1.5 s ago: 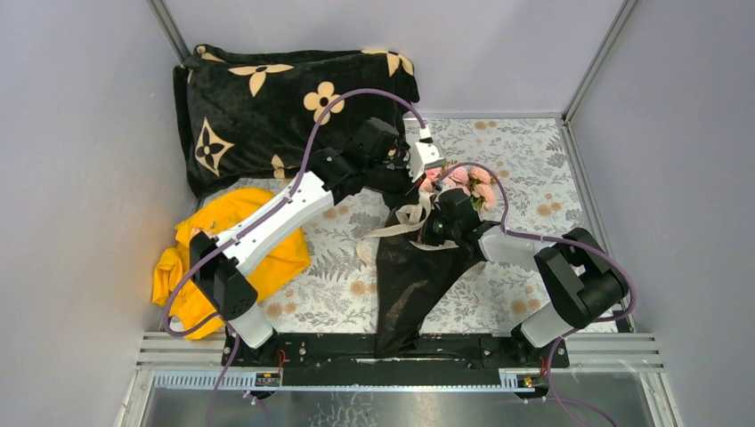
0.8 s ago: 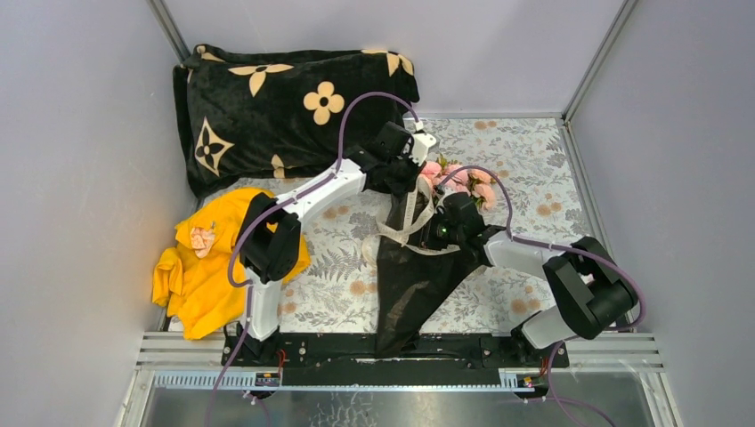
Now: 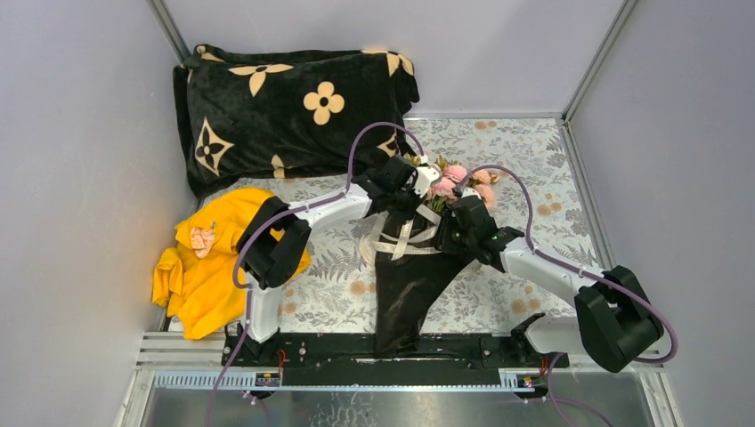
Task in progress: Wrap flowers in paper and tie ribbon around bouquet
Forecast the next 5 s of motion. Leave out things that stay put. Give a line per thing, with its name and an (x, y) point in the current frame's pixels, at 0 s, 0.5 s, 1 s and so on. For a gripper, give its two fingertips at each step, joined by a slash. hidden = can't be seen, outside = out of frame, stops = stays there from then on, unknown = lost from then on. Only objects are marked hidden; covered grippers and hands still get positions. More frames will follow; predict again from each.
cream ribbon: (399, 242) (399, 247) (400, 252) (401, 252) (405, 249) (409, 242) (413, 233) (417, 225) (426, 243) (433, 255) (422, 251)
robot's left gripper: (412, 216)/(412, 216) (417, 227)/(417, 227) (418, 228)/(418, 228) (418, 228)/(418, 228) (406, 178)/(415, 194) (419, 216)/(422, 241) (412, 256)/(409, 277) (412, 256)/(412, 256) (427, 237)/(427, 237) (420, 224)/(420, 224) (418, 228)/(418, 228)
robot's right gripper: (432, 242)/(437, 242) (431, 238)/(439, 240) (421, 236)/(432, 241) (426, 241)/(427, 242) (434, 248)/(434, 248) (435, 249)/(435, 249) (435, 251)/(435, 251) (434, 255)/(434, 255) (433, 260)/(442, 261) (444, 272)/(452, 273) (448, 239)/(454, 238)

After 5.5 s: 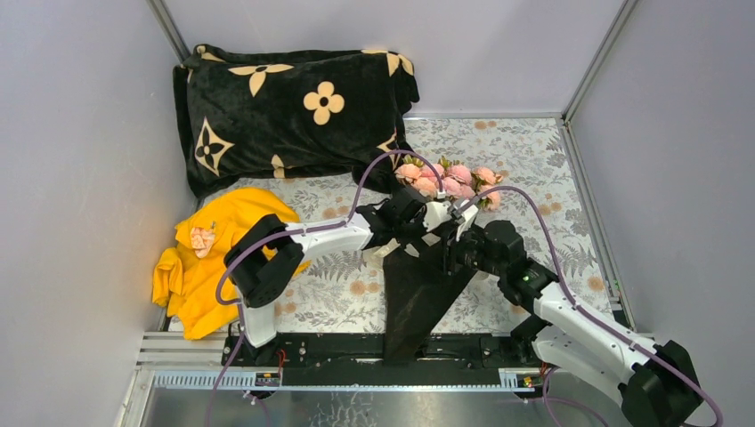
cream ribbon: (408, 247) (401, 248) (400, 250) (401, 251) (401, 252) (402, 252) (402, 251) (402, 252) (418, 257) (411, 262) (408, 262)
robot's left gripper: (414, 232)/(414, 232) (414, 235)/(414, 235) (413, 238)/(413, 238) (413, 241)/(413, 241) (415, 243)/(415, 243) (402, 230)/(409, 246) (361, 236)/(368, 250) (366, 242)/(366, 242) (397, 293)/(397, 297) (381, 259)/(376, 290) (382, 250)/(384, 265)
robot's right gripper: (419, 255)/(424, 251) (419, 259)/(435, 248) (429, 249)/(431, 248) (440, 260)/(447, 260) (435, 261)/(444, 263) (440, 264)/(440, 264) (440, 264)/(440, 264) stops

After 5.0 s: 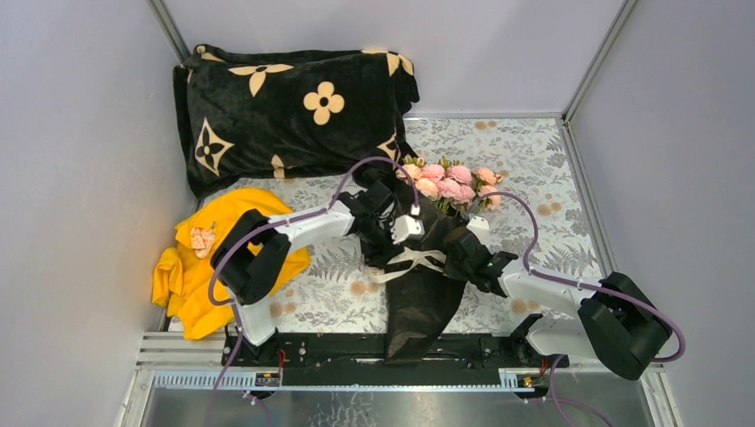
pink bouquet in black paper: (433, 245) (433, 245) (433, 245) (433, 245) (433, 245) (433, 243) (419, 221) (408, 218) stops
cream ribbon: (408, 262) (408, 261) (407, 255) (415, 257) (413, 253) (429, 224) (414, 233) (408, 234) stops
robot's left gripper: (381, 252)/(384, 267) (383, 264)/(383, 264) (380, 239)/(380, 239) (391, 238)/(391, 238) (397, 236)/(397, 236) (368, 211)/(368, 211) (260, 218)/(260, 218) (250, 216)/(250, 216) (299, 215)/(299, 215) (321, 228)/(321, 228) (326, 233)/(326, 233)
robot's right gripper: (446, 266)/(446, 266) (445, 267)/(445, 267) (447, 275)/(447, 275) (421, 259)/(421, 259) (409, 246)/(409, 246) (468, 210)/(468, 210) (558, 254)/(558, 254) (569, 242)/(569, 242) (438, 246)/(458, 248) (426, 245)/(444, 241) (425, 236)/(431, 234)

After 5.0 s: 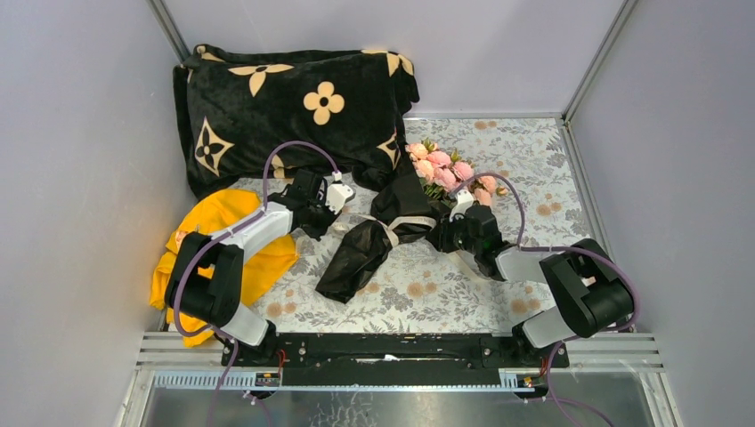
pink bouquet in black paper: (408, 218) (408, 218) (415, 221) (443, 231) stops
cream ribbon: (407, 230) (401, 228) (404, 236) (429, 248) (426, 246) (434, 245) (435, 243) (426, 239) (420, 237) (424, 239) (436, 245)
robot's left gripper: (326, 232)/(326, 232) (336, 233)/(336, 233) (332, 229)/(332, 229) (290, 237)/(290, 237) (280, 238)/(280, 238) (346, 199)/(346, 199) (357, 210)/(357, 210) (356, 217)/(356, 217) (355, 221)/(355, 221) (353, 222)/(353, 223) (362, 237)/(373, 268)
robot's right gripper: (426, 236)/(430, 235) (439, 230)/(439, 230) (420, 266)/(420, 266) (496, 252)/(496, 252) (509, 255)/(509, 255) (510, 232)/(523, 246) (408, 244)/(424, 225) (397, 242)/(405, 231) (394, 231)/(399, 226) (397, 229)/(397, 229) (408, 232)/(408, 232)

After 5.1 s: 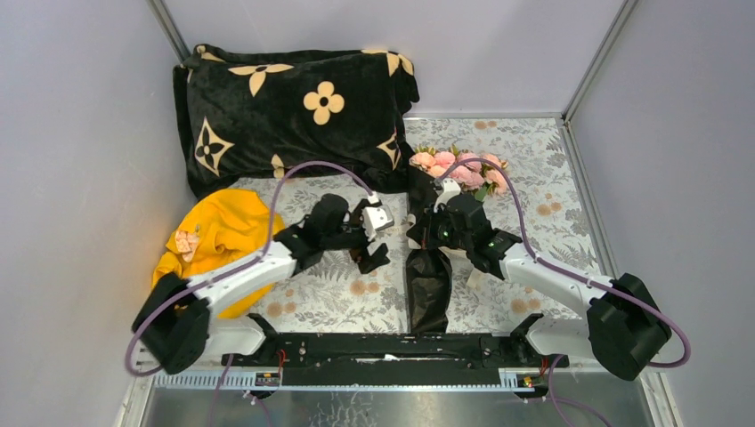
cream ribbon: (439, 247) (444, 248) (446, 248) (446, 248) (446, 249) (446, 250) (449, 250) (451, 250) (452, 250) (459, 251) (463, 253)
robot's left gripper: (379, 231)/(391, 261) (409, 223)/(419, 250) (423, 228)/(425, 235) (409, 220)/(416, 243) (419, 210)/(426, 240) (423, 229)/(430, 244) (430, 235)/(436, 245) (430, 239)/(438, 248) (438, 247)/(438, 247) (438, 241)/(438, 241) (427, 246)/(427, 246)
robot's right gripper: (407, 233)/(407, 233) (407, 232)/(407, 232) (410, 227)/(410, 227) (416, 234)/(416, 234) (415, 234)/(415, 234) (417, 231)/(417, 231) (420, 231)/(420, 231) (429, 230)/(429, 230) (429, 231)/(430, 231) (468, 233)/(494, 249) (486, 223)/(505, 238)

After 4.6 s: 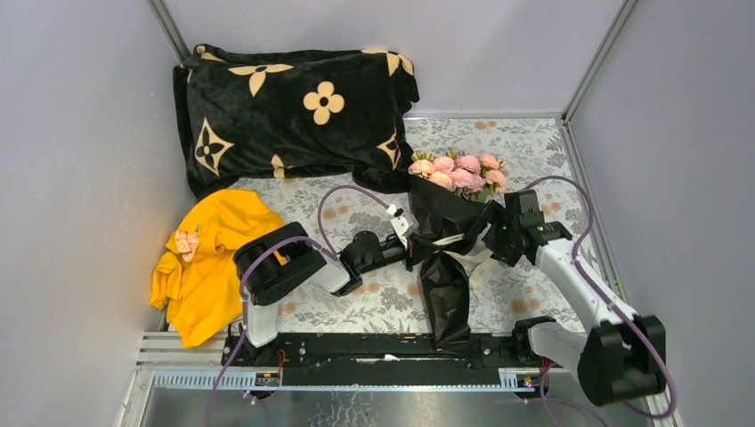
pink bouquet in black paper: (449, 234) (446, 234) (440, 235) (434, 238) stops
robot's left gripper: (437, 242)/(437, 242) (426, 246)/(426, 246) (427, 241)/(427, 241) (420, 243)/(420, 243) (419, 244)/(419, 244) (416, 244)/(416, 244) (415, 245)/(415, 245) (410, 236)/(417, 251) (419, 239)/(424, 254) (422, 248)/(422, 248) (415, 248)/(415, 248)
robot's right gripper: (469, 236)/(493, 254) (494, 214)/(512, 227) (500, 228)/(521, 244) (498, 236)/(512, 245) (433, 225)/(447, 221) (422, 245)/(433, 239) (428, 246)/(428, 246) (421, 238)/(421, 238) (422, 241)/(422, 241) (428, 238)/(439, 238) (474, 258)/(492, 266)

